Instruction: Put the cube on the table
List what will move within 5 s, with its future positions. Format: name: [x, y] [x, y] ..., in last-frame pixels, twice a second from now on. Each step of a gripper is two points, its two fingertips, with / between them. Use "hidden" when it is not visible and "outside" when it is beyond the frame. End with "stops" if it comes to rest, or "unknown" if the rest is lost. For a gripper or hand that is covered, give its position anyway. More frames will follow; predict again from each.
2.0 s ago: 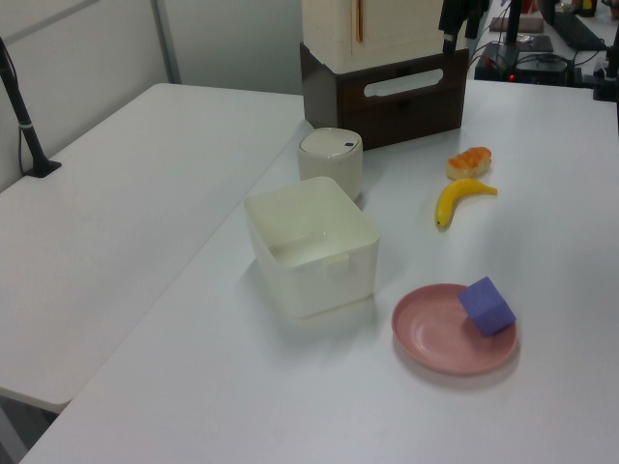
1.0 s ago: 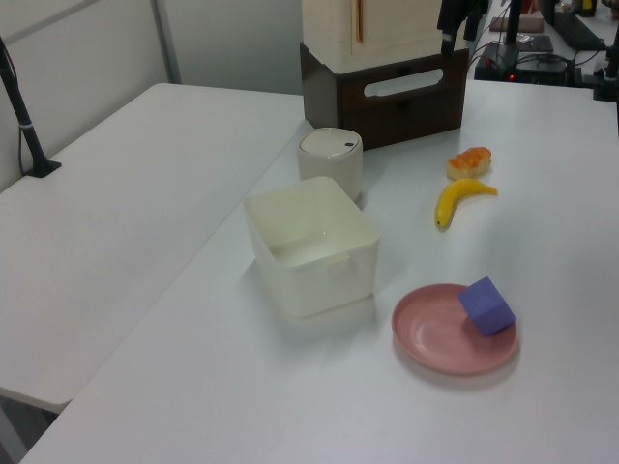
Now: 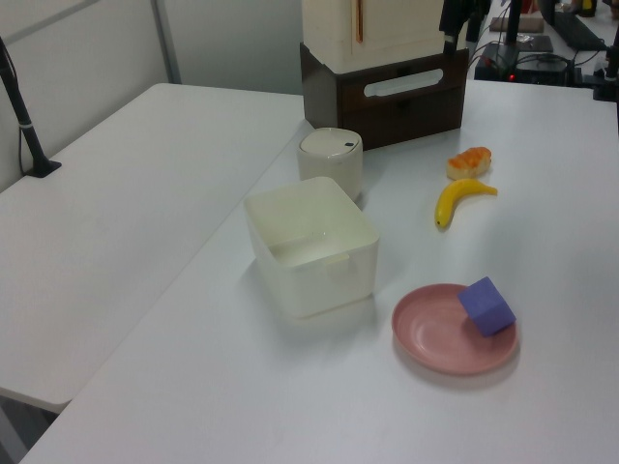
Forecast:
gripper: [472, 42]/[451, 56] [479, 45]/[458, 59] [479, 48]/[459, 62] [479, 62]/[463, 80] [473, 101]/[465, 124] [472, 128]/[468, 156] [487, 172]/[486, 207] [504, 233]/[512, 276] [504, 256]/[514, 301] [503, 264]/[513, 309] [500, 275]/[510, 313]

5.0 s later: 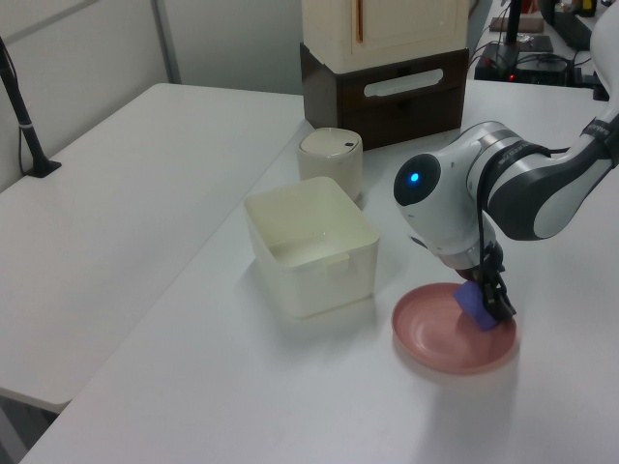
purple cube: [482, 303] [467, 293] [459, 292] [454, 300] [452, 309] [452, 309] [453, 309] [455, 306] [448, 282] [436, 222] [412, 228]
gripper: [500, 274]/[510, 313] [502, 290]/[504, 297] [498, 290]/[498, 290] [489, 281]/[489, 281] [471, 253]/[471, 274] [453, 268]/[442, 312] [454, 283]/[441, 327] [455, 291]/[440, 319] [448, 266]/[431, 292] [440, 208]/[420, 229] [446, 180]/[414, 211]

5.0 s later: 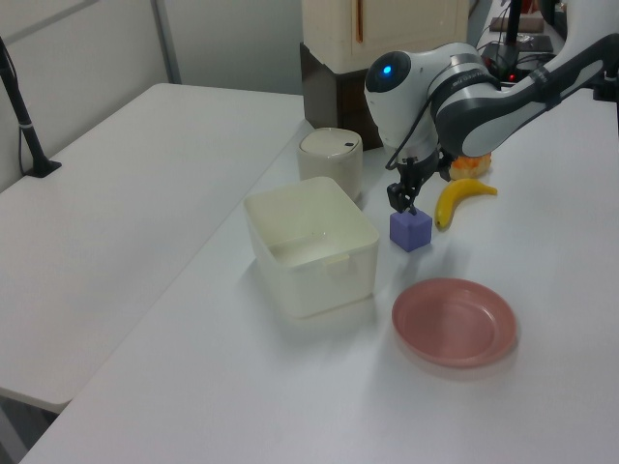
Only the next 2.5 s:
gripper: [446, 180]/[414, 210] [442, 132]/[407, 158] [500, 37]/[472, 54] [520, 15]/[493, 27] [519, 14]/[495, 26] [481, 30]/[458, 40]

